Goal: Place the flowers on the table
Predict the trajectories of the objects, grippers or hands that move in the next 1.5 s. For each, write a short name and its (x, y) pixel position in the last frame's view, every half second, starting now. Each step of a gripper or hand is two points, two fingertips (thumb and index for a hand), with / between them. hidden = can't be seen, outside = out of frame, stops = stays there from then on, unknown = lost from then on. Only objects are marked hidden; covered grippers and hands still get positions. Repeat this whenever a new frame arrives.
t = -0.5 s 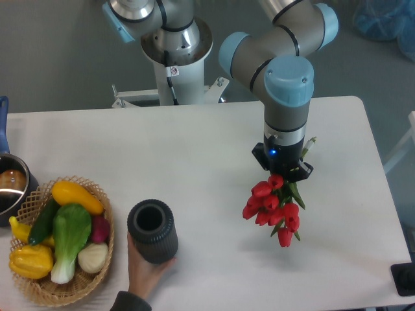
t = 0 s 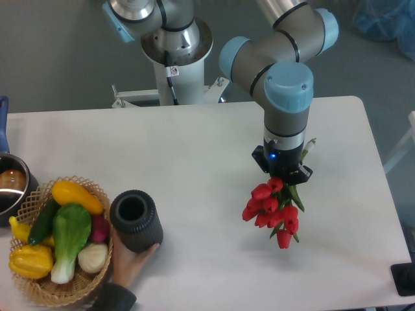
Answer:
red tulip bouquet: (277, 202) (261, 204) (228, 220) (222, 219)
dark ribbed vase: (136, 221) (127, 231) (132, 220) (132, 220)
wicker basket of vegetables: (62, 241) (54, 247) stops
human hand: (159, 244)/(115, 228) (153, 249)/(106, 240) (152, 248)/(114, 232) outside
gripper: (281, 184)/(281, 184) (265, 187)/(265, 187) (241, 204)/(229, 196) (257, 206)/(226, 186)

